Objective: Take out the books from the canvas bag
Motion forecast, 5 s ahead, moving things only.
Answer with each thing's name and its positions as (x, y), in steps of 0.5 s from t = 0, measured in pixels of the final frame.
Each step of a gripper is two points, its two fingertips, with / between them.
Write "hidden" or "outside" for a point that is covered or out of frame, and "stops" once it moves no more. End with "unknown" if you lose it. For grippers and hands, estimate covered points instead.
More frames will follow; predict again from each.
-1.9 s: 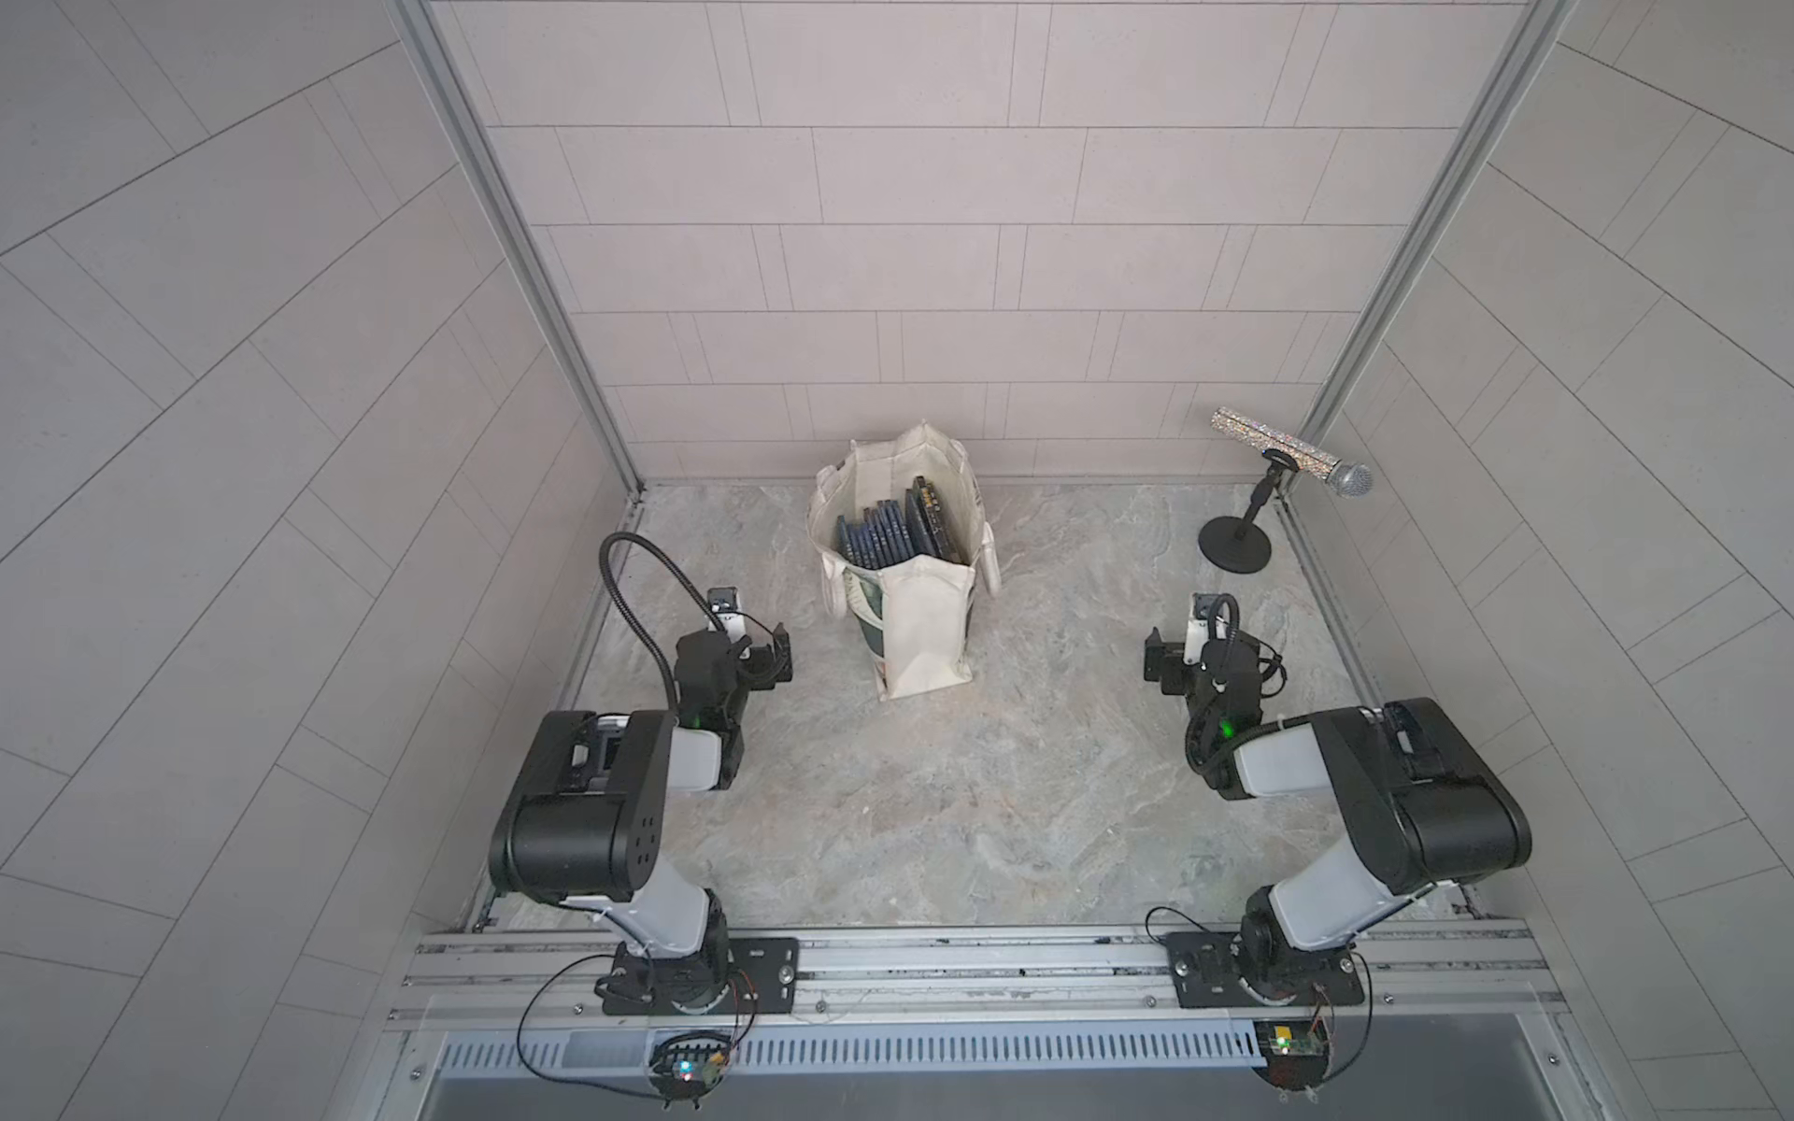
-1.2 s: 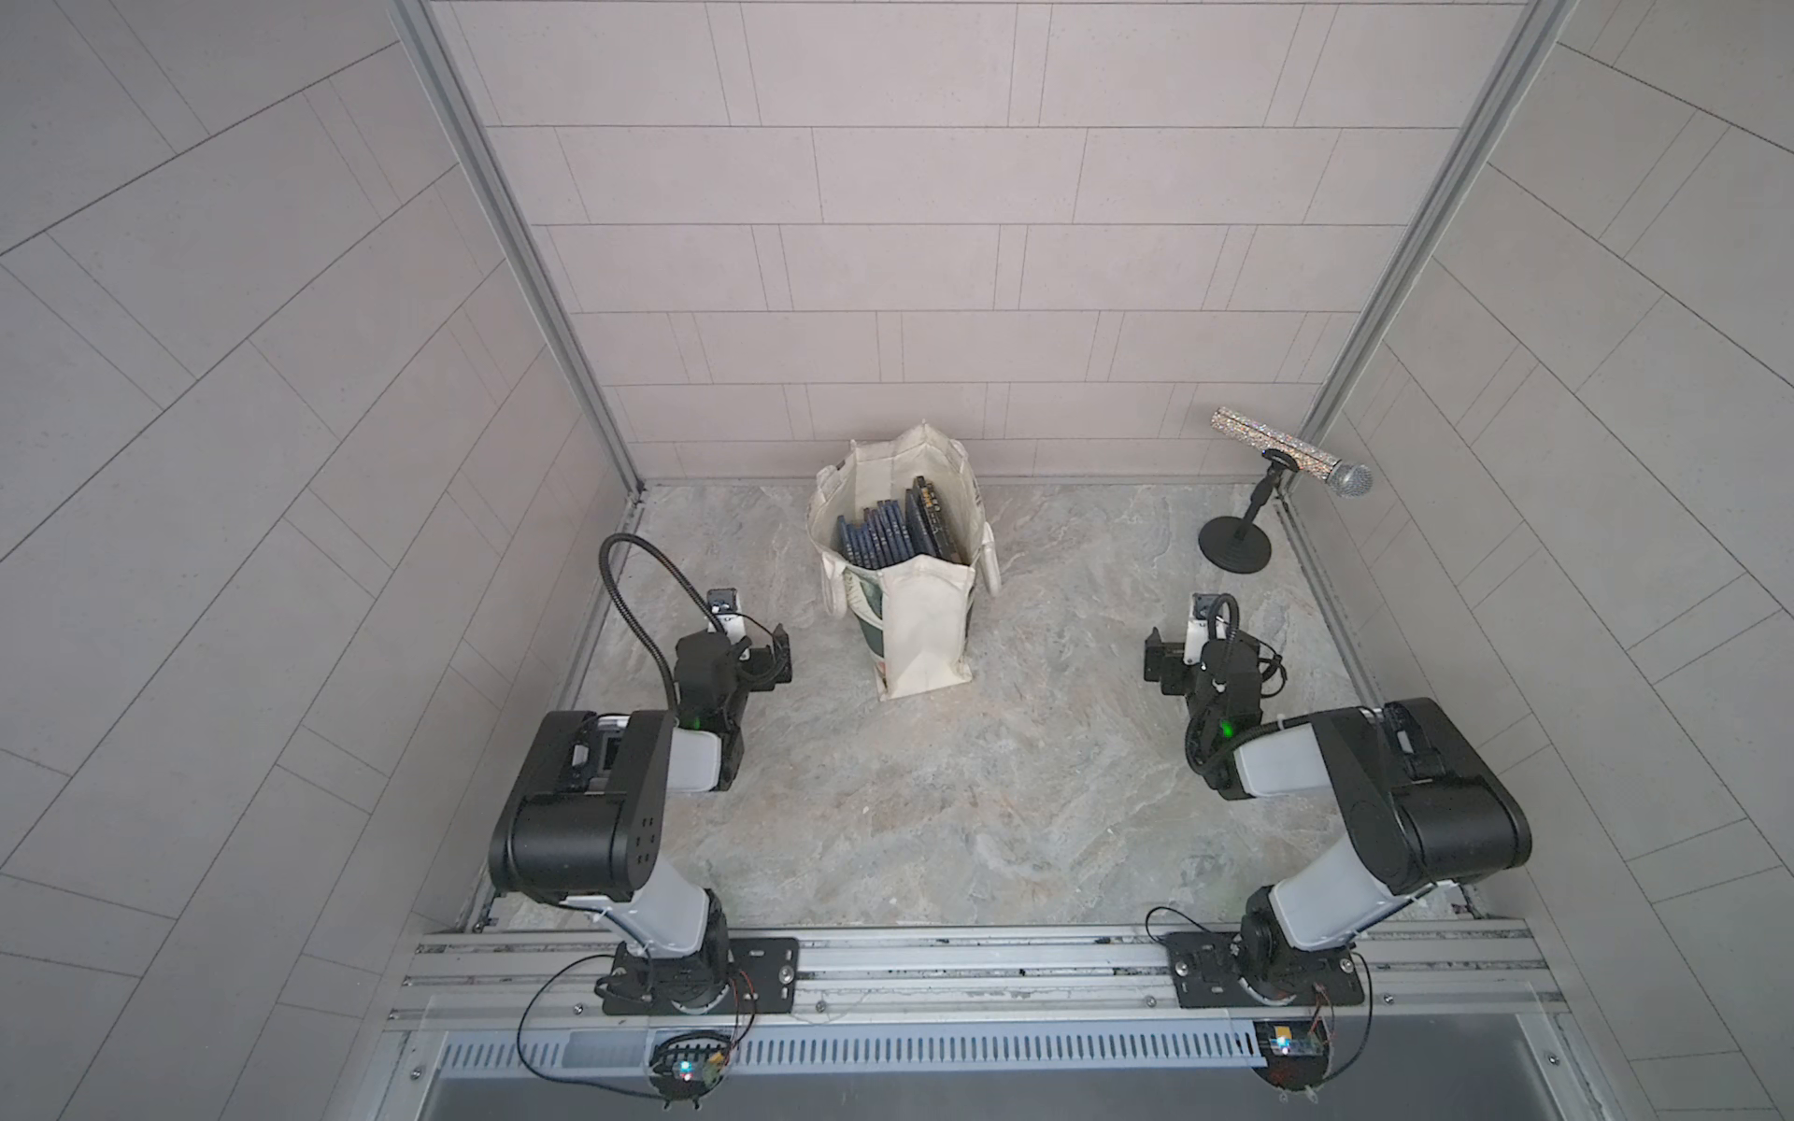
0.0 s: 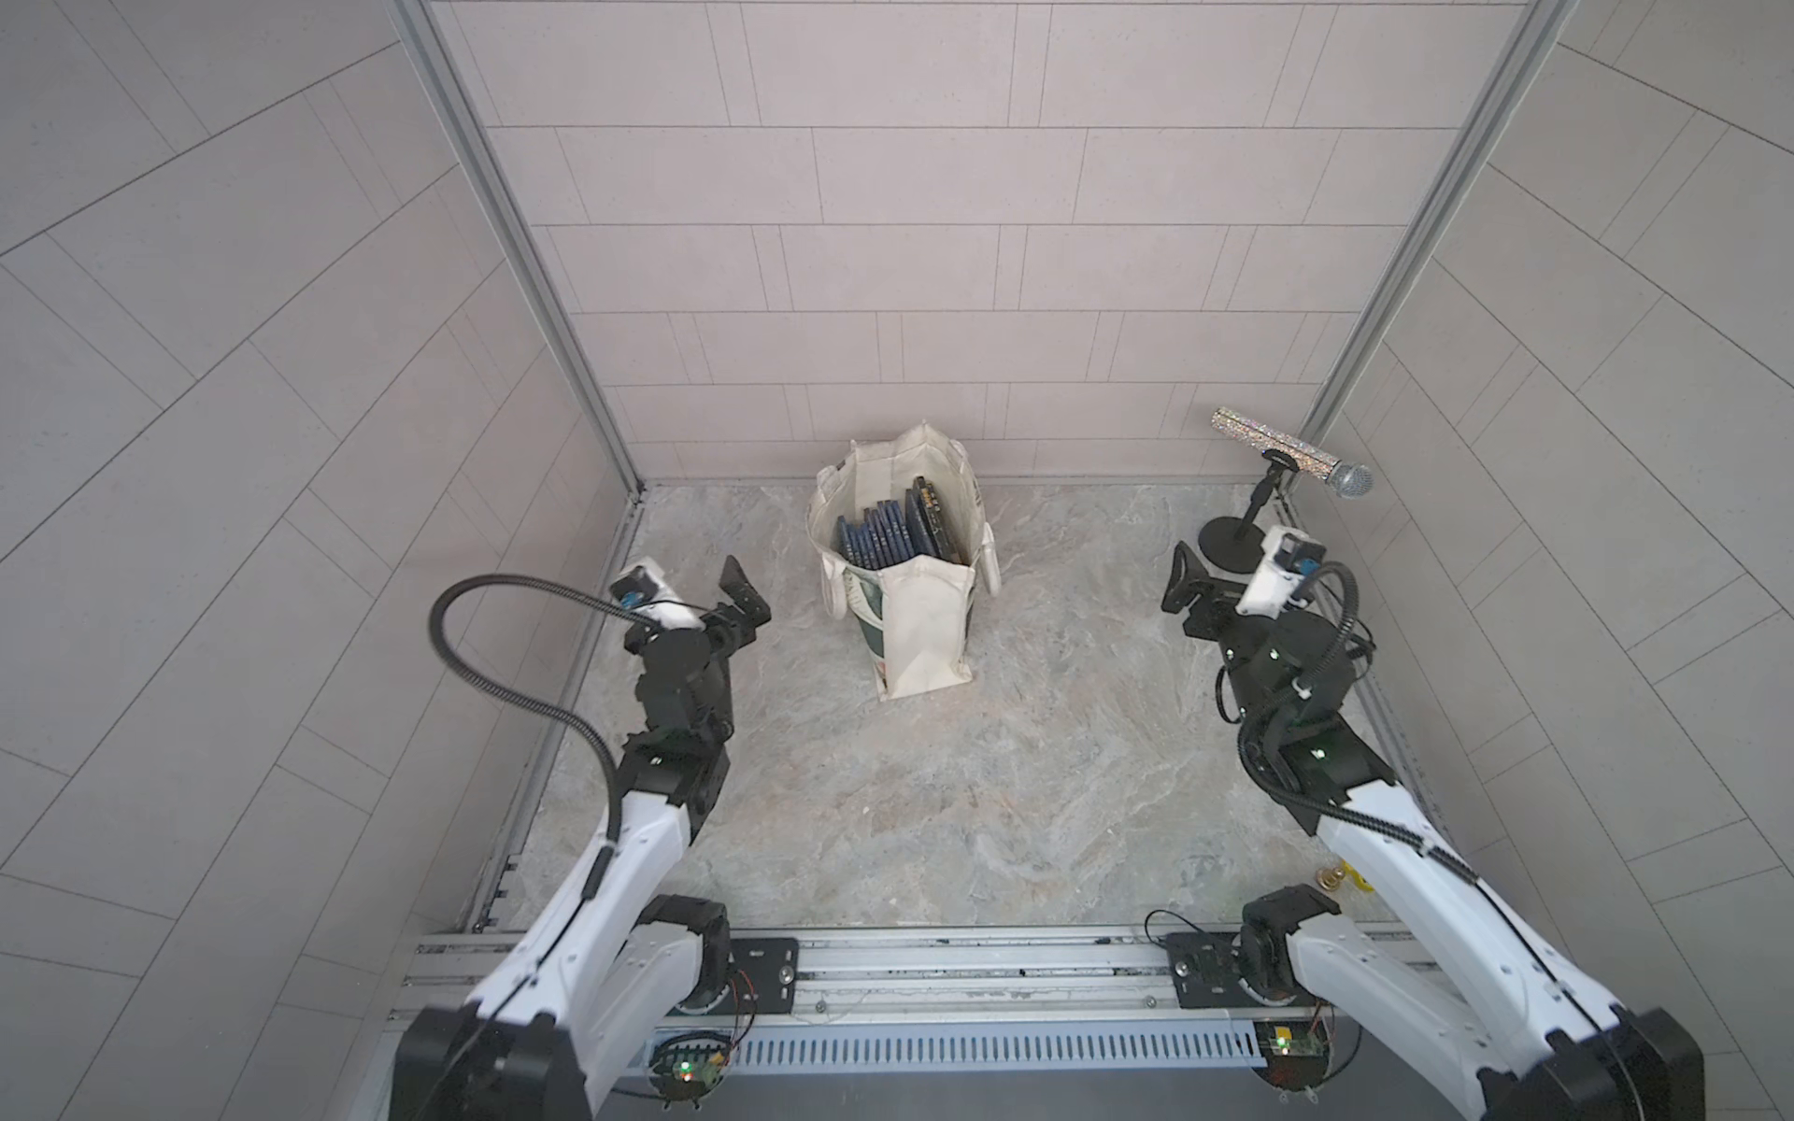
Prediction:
floral canvas bag: (908, 566) (908, 566) (908, 566) (908, 566) (908, 566) (903, 570) (908, 597) (939, 663) (943, 669) (938, 652) (932, 635)
dark blue book: (855, 558) (855, 558) (855, 558) hidden hidden hidden (876, 578) (913, 639) (922, 643) (922, 625) (922, 607)
dark blue book: (869, 552) (869, 552) (869, 552) hidden hidden hidden (891, 578) (922, 648) (930, 654) (929, 636) (928, 618)
dark blue book: (883, 546) (883, 546) (883, 546) hidden hidden hidden (903, 578) (932, 657) (938, 665) (936, 647) (934, 630)
left gripper: (732, 555)/(726, 575) (787, 581)/(779, 593) (936, 575)/(927, 586) (1010, 554)/(1000, 568) (1030, 536)/(1017, 556) (1028, 554)/(1012, 574) (984, 612)/(972, 627) (900, 724)/(893, 734) (877, 729)/(872, 738) (876, 694)/(872, 704) (875, 659)/(872, 670)
right gripper: (1180, 544)/(1175, 563) (1104, 538)/(1104, 566) (1097, 571)/(1099, 601) (1093, 588)/(1097, 619) (1090, 591)/(1096, 622) (1089, 591)/(1095, 622) (1068, 593)/(1075, 623) (1008, 598)/(1021, 627) (999, 609)/(1011, 633) (1008, 621)/(1018, 641) (1018, 633)/(1024, 648)

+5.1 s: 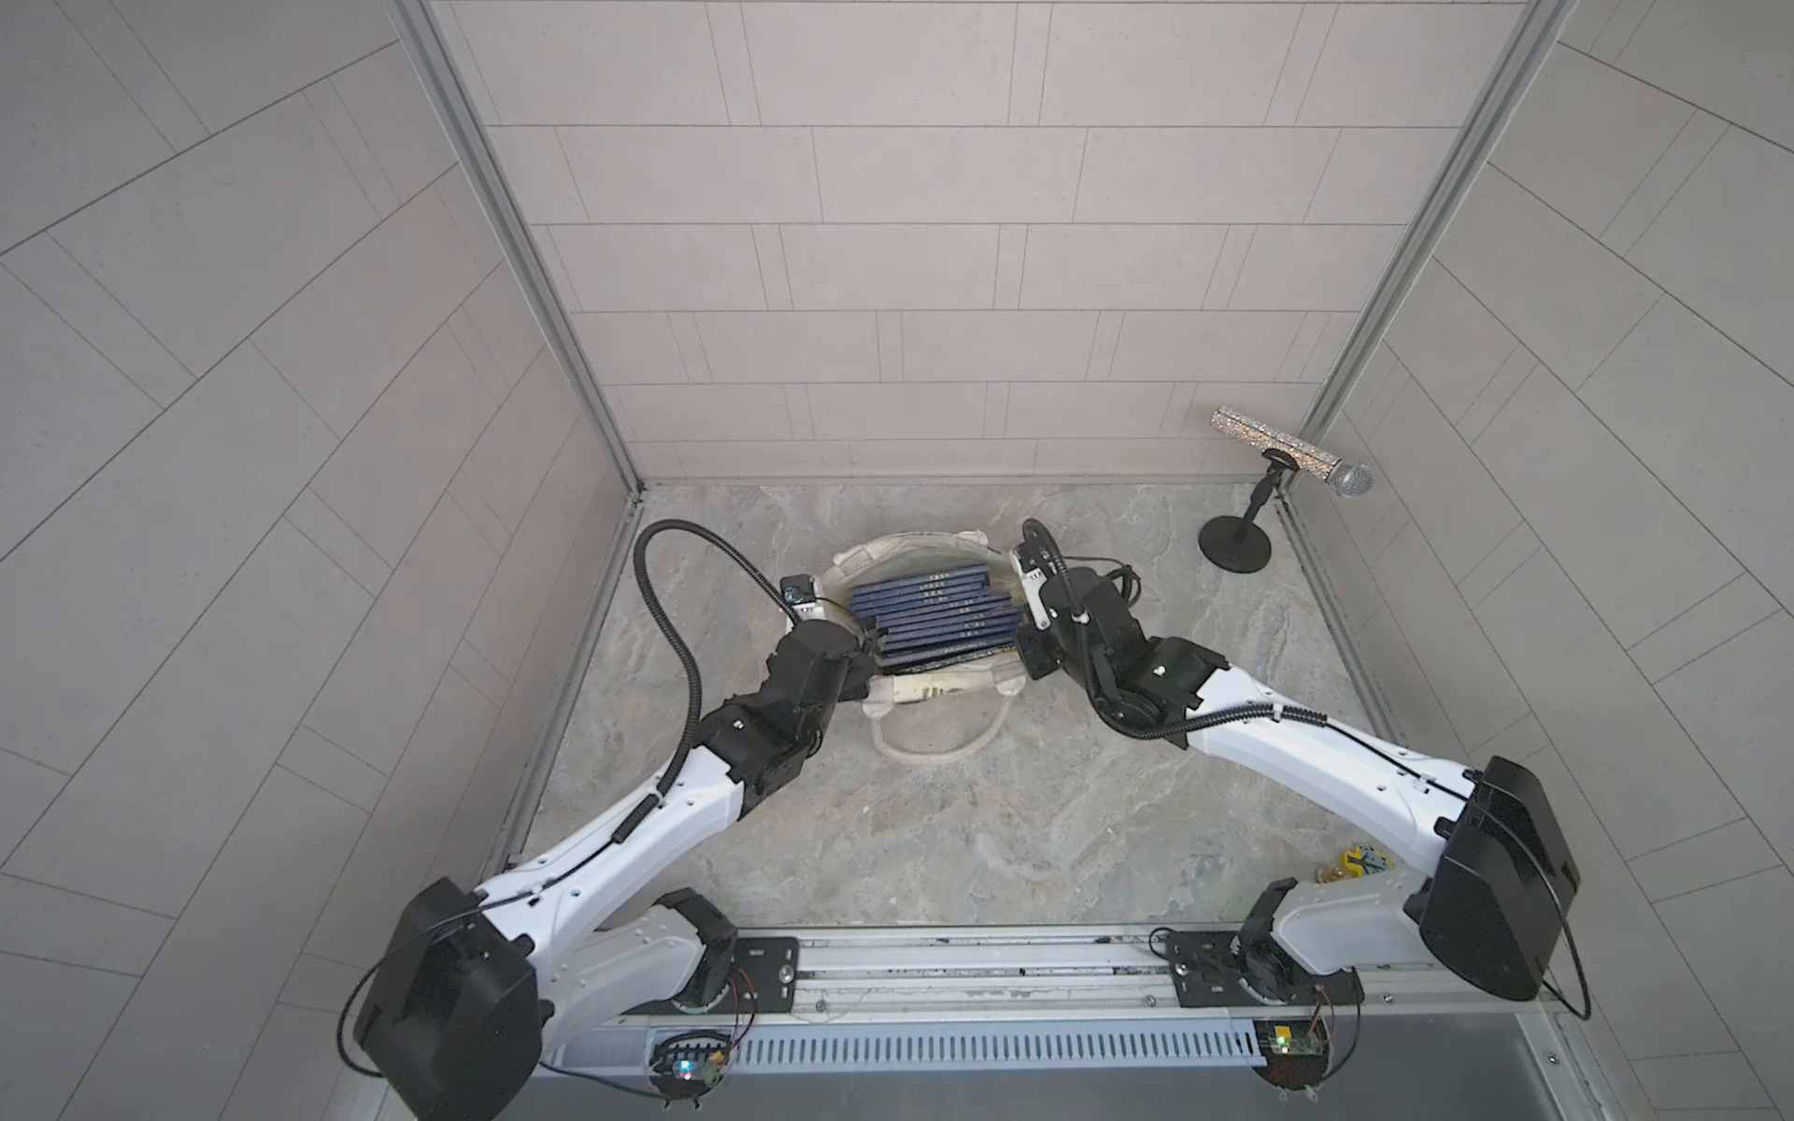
floral canvas bag: (931, 631) (945, 661) (935, 671) stops
dark blue book: (922, 603) (950, 653) (946, 669) (940, 669) (944, 675) stops
dark blue book: (928, 614) (954, 664) (949, 679) (942, 677) (946, 683) stops
dark blue book: (933, 625) (958, 673) (952, 687) (945, 685) (949, 690) hidden (947, 701) stops
left gripper: (875, 650)/(872, 661) (883, 724)/(880, 735) (879, 756)/(878, 767) (873, 742)/(876, 753) (872, 738)/(877, 746) (877, 739)/(883, 745) stops
right gripper: (1020, 636)/(1026, 650) (1048, 688)/(1050, 702) (1041, 692)/(1041, 706) (1061, 669)/(1062, 695) (1016, 722)/(1024, 754) (932, 725)/(943, 754) (929, 675)/(938, 703) (921, 686)/(932, 711) (919, 682)/(930, 707) (931, 673)/(943, 696) (934, 657)/(945, 682)

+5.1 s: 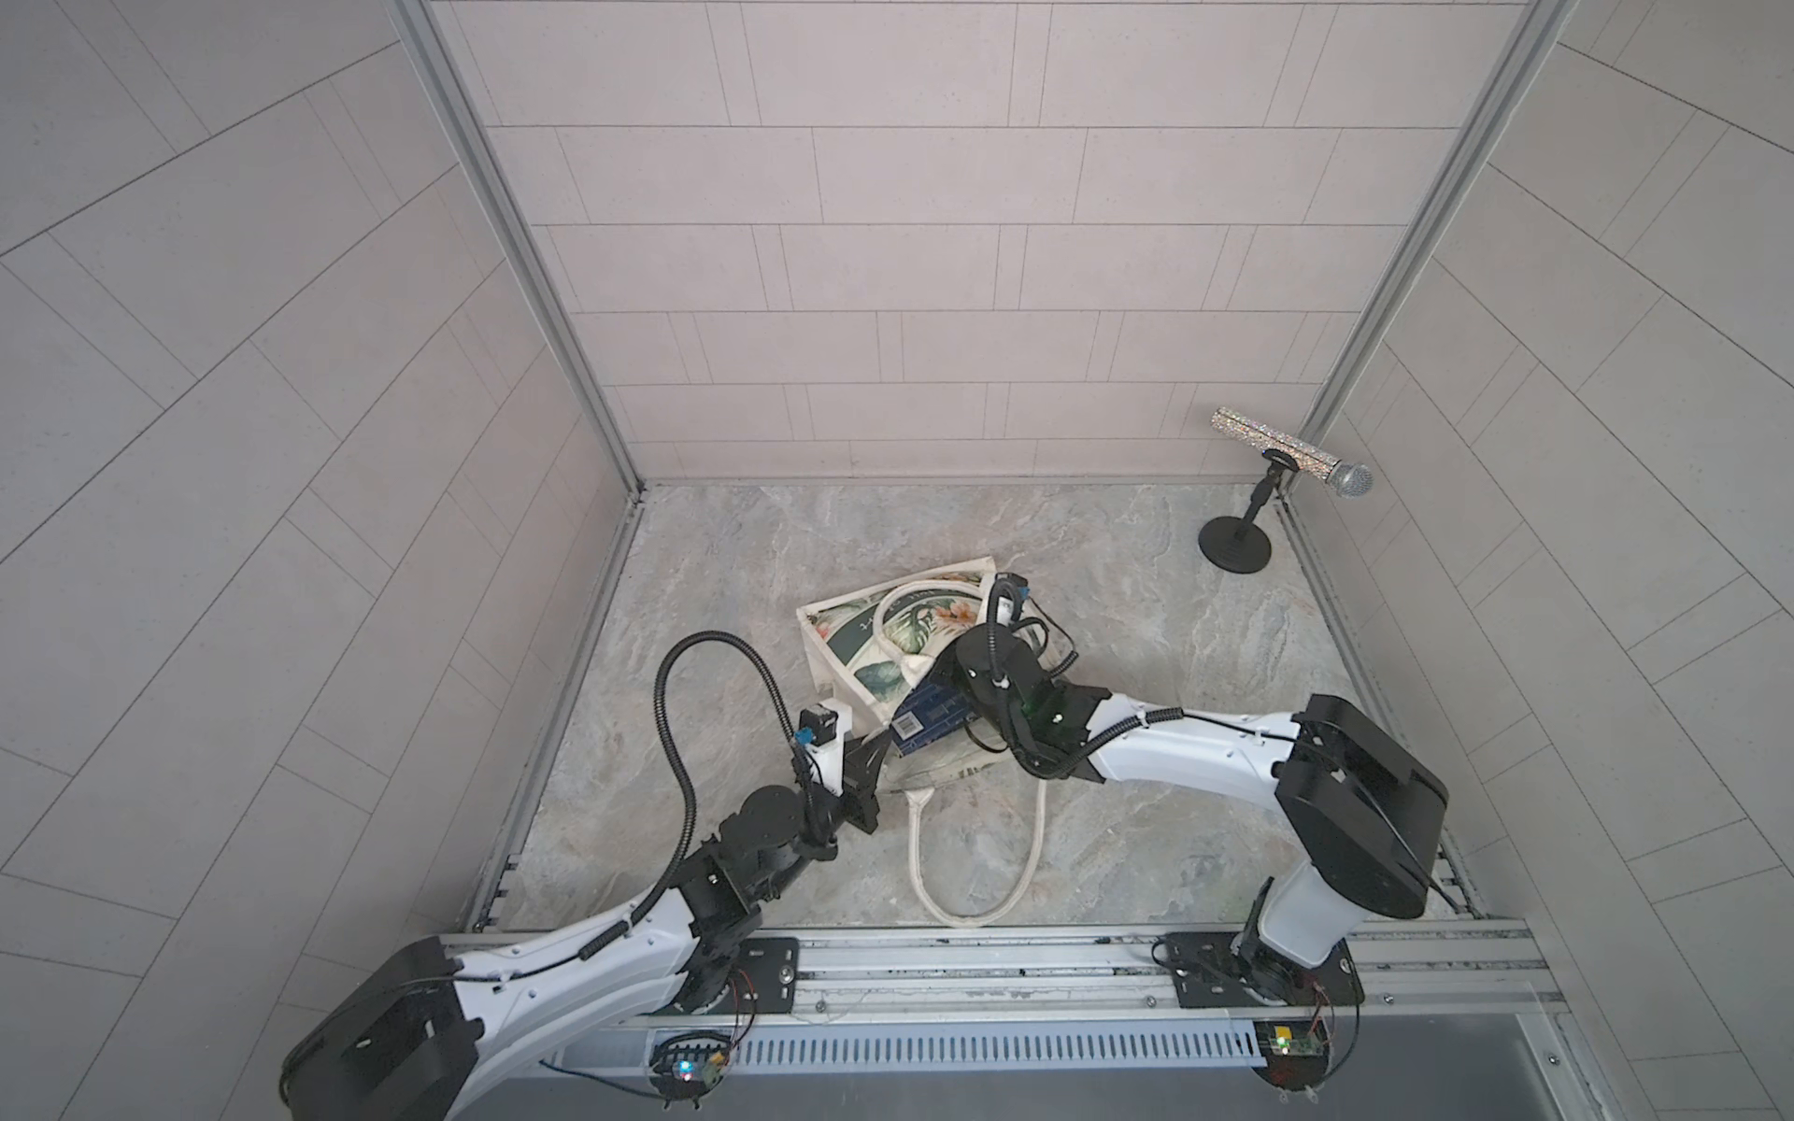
floral canvas bag: (931, 678) (922, 674) (908, 670) (919, 683) (945, 704) (958, 709) (938, 693) stops
dark blue book: (942, 687) (938, 683) (931, 678) (939, 692) (966, 720) (978, 720) (952, 698) (1000, 685) (1073, 650) (1160, 650) (1172, 655)
right gripper: (933, 653)/(945, 678) (923, 629)/(934, 663) (914, 619)/(922, 656) (932, 643)/(944, 673) (980, 684)/(991, 703) (982, 676)/(993, 691) (947, 653)/(958, 668) (1014, 665)/(1022, 676) (1096, 643)/(1100, 656) (1176, 656)/(1169, 672) (1185, 665)/(1174, 681)

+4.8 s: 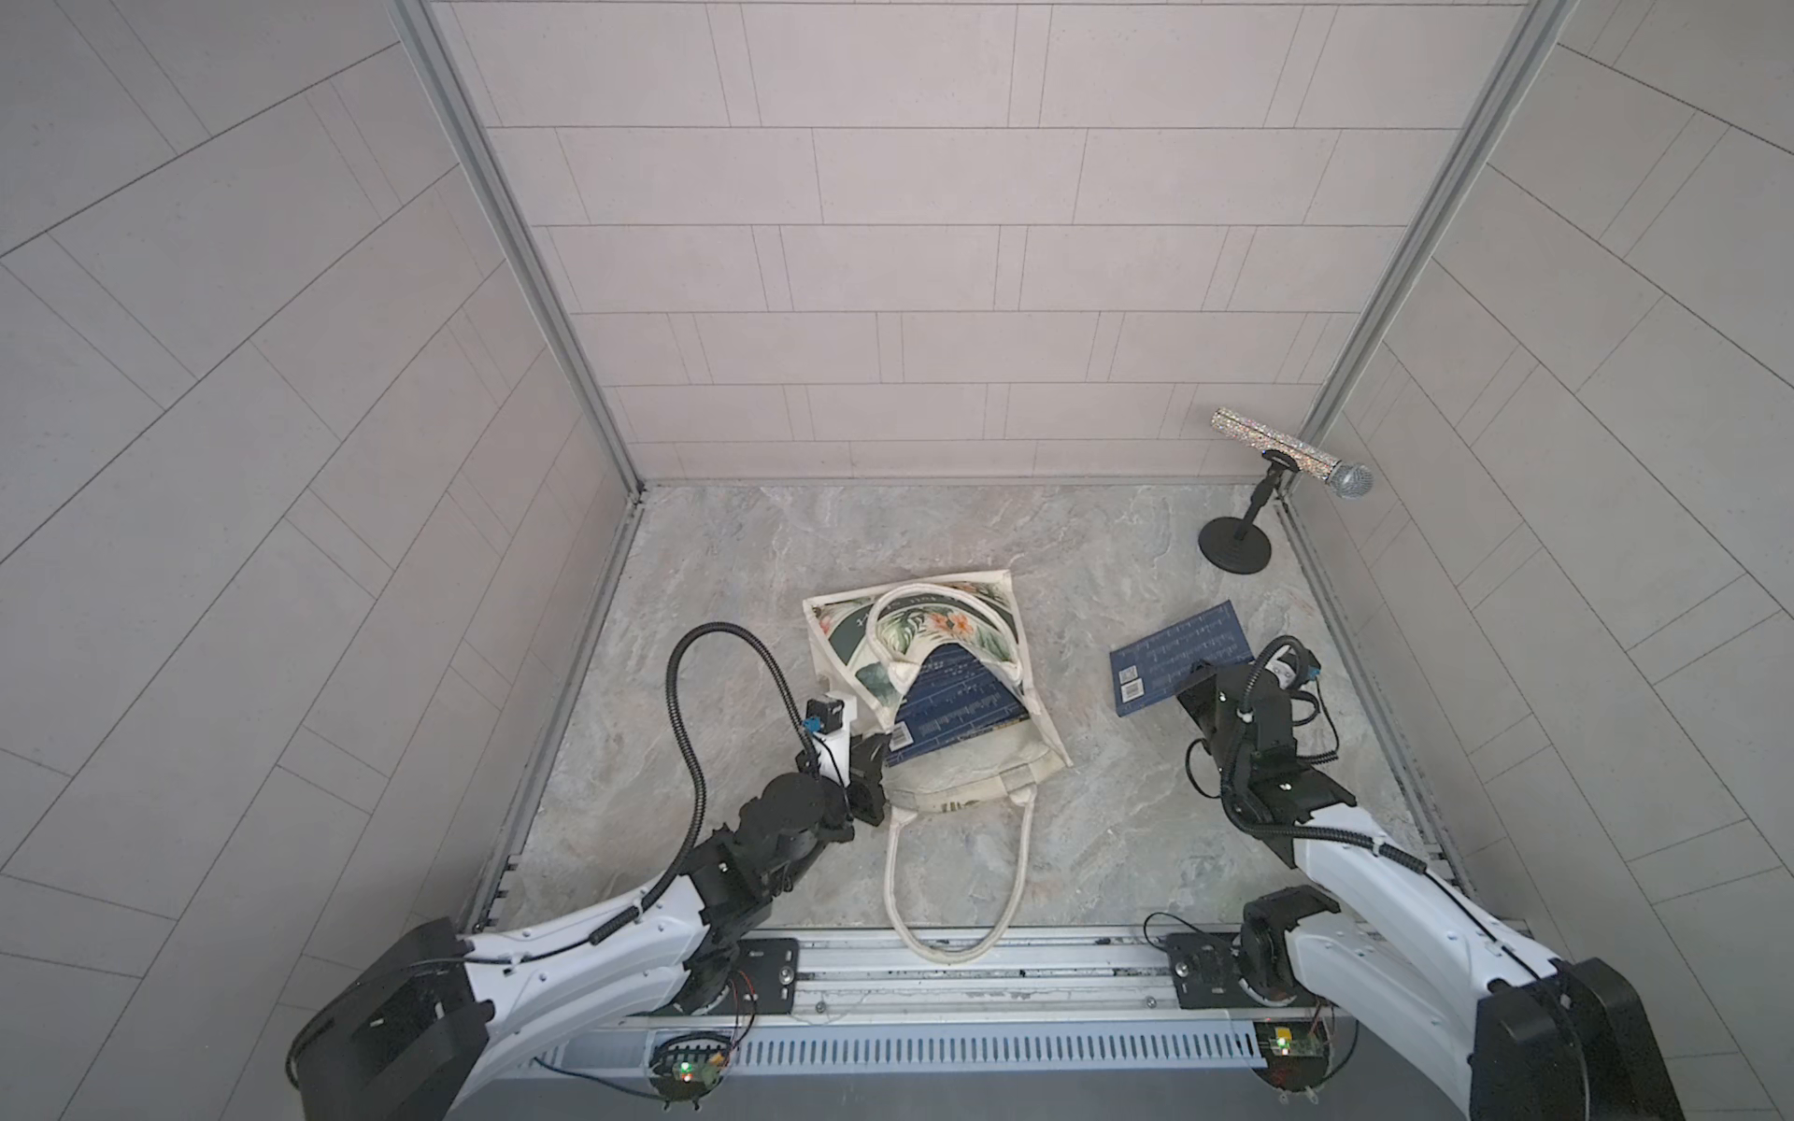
right gripper: (1191, 664)/(1180, 681) (1175, 667)/(1166, 681) (1172, 631)/(1161, 647) (1100, 690)/(1095, 722) (1015, 742)/(1016, 785) (933, 740)/(939, 771) (937, 697)/(942, 724) (943, 679)/(947, 707) (944, 662)/(949, 691) (952, 644)/(956, 674) (956, 638)/(959, 669)

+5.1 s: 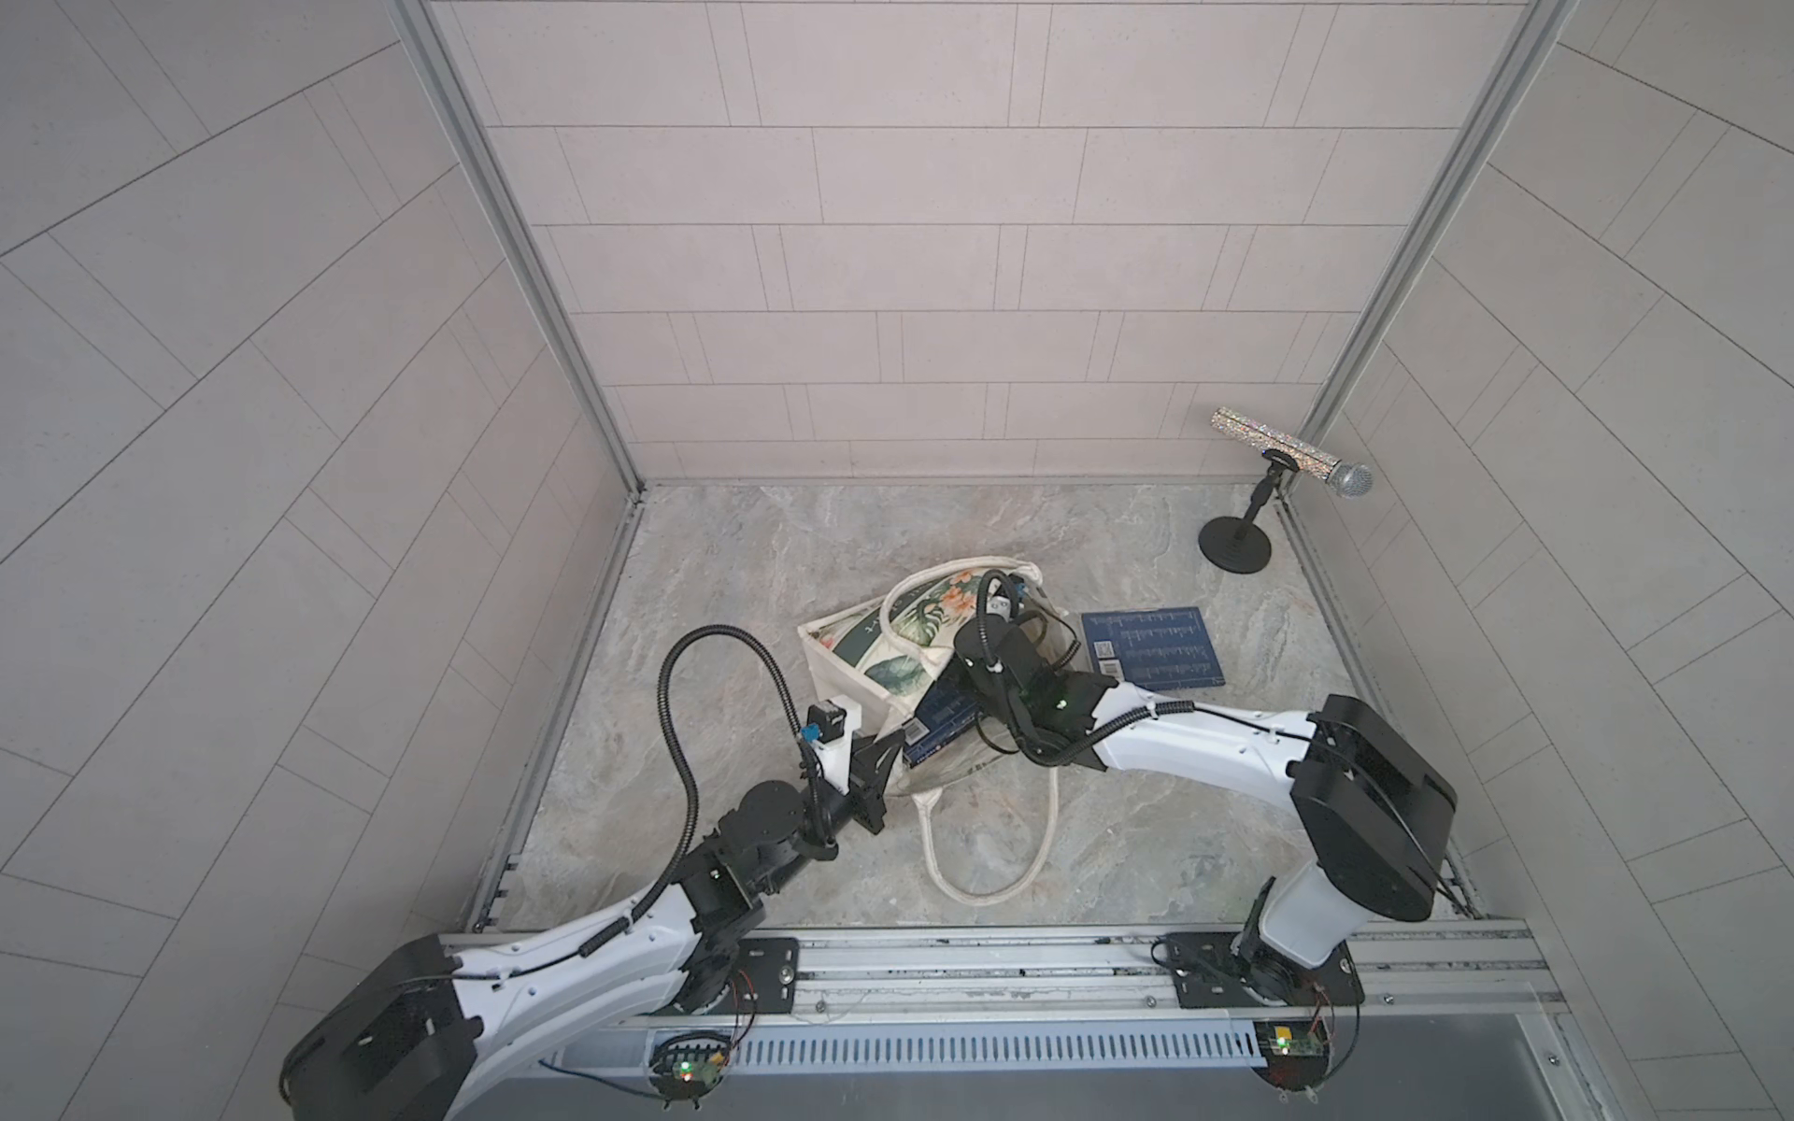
dark blue book: (953, 687) (952, 683) (949, 677) (946, 674) (950, 679) (953, 684) (950, 684) (950, 687) (957, 680) (962, 693) (1037, 654)
right gripper: (956, 639)/(959, 670) (954, 636)/(958, 667) (947, 623)/(952, 654) (946, 616)/(950, 650) (953, 626)/(964, 661) (956, 639)/(973, 675) (933, 656)/(947, 695) (931, 628)/(933, 678) (943, 651)/(952, 680) (970, 683)/(979, 698) (1061, 654)/(1070, 667)

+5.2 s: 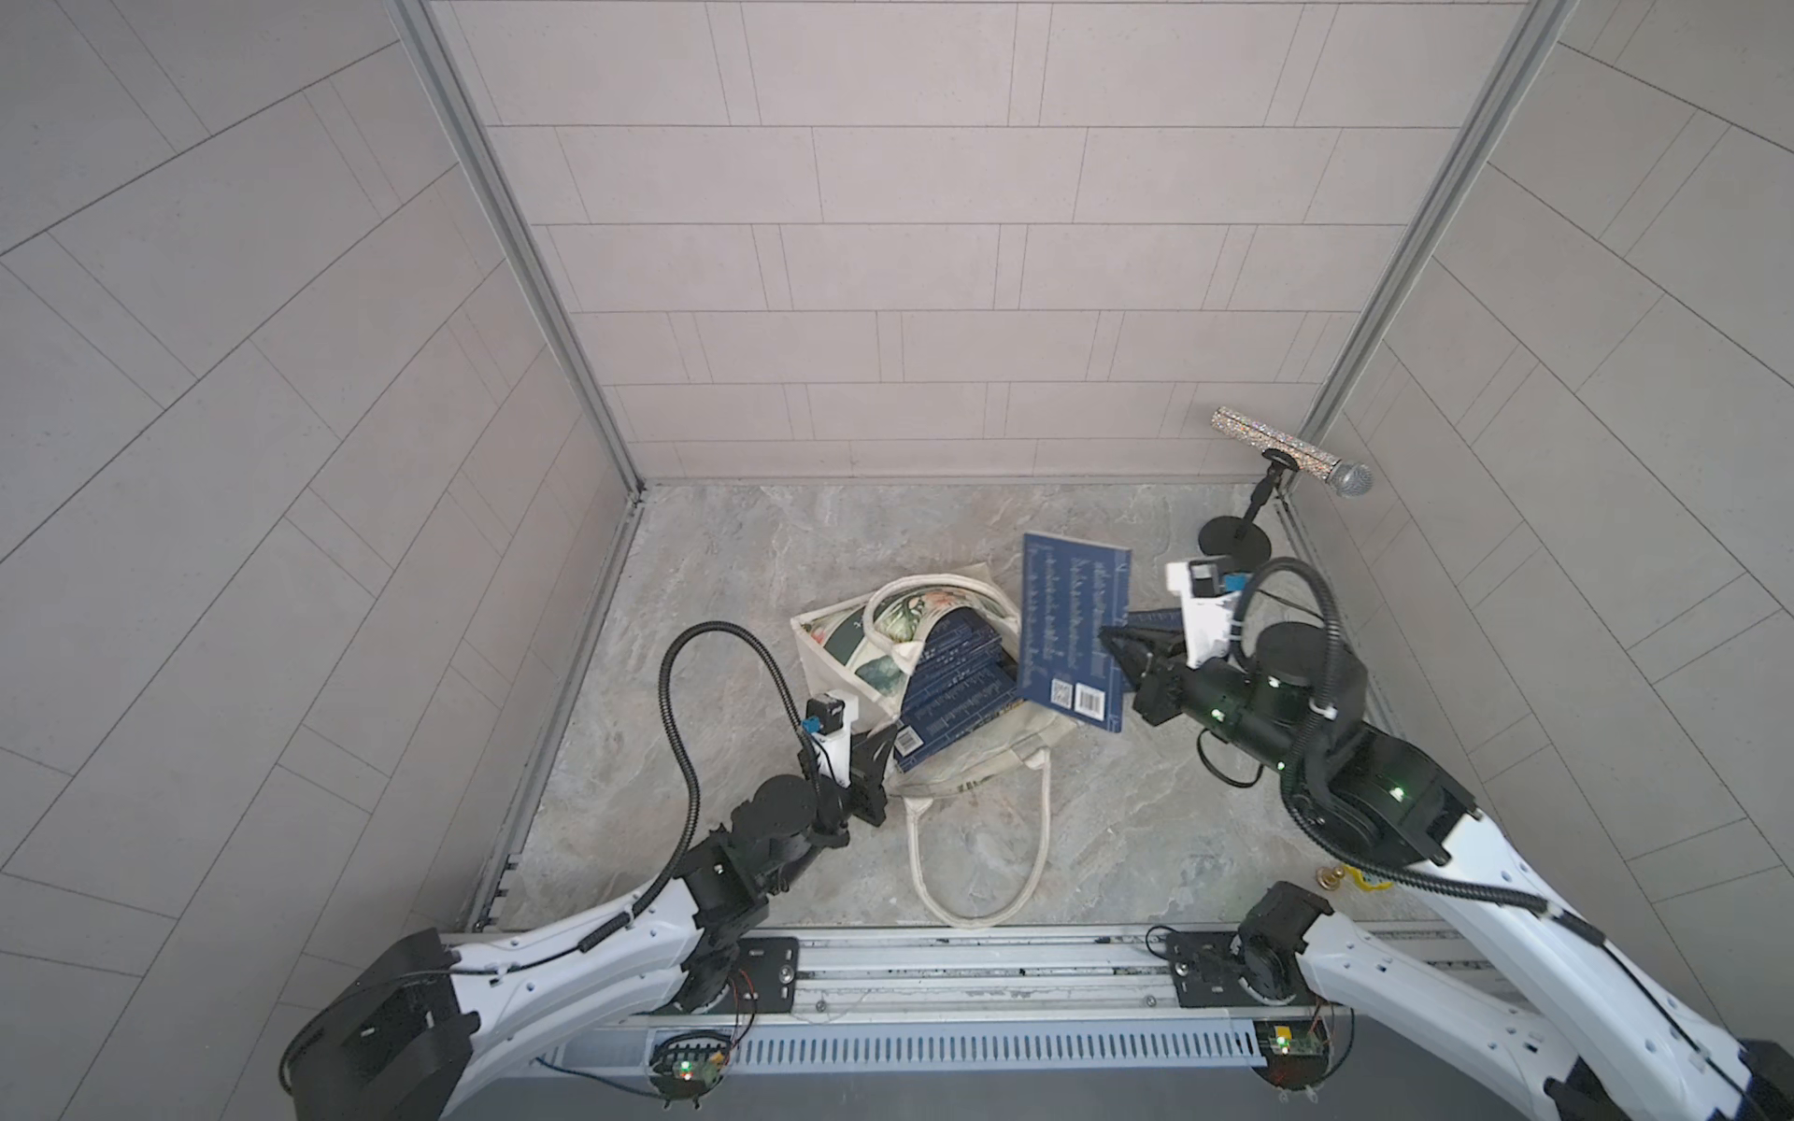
dark blue book: (1074, 631) (1125, 641) (1177, 652) (1176, 658) (1165, 652) stops
right gripper: (1102, 633)/(1110, 647) (1146, 650)/(1145, 666) (1191, 666)/(1181, 685) (1184, 674)/(1173, 688) (1175, 661)/(1164, 677) (1172, 648)/(1158, 666) (1119, 672)/(1112, 707) (1045, 710)/(1046, 757) (969, 748)/(970, 792) (952, 748)/(950, 785) (945, 751)/(945, 782)

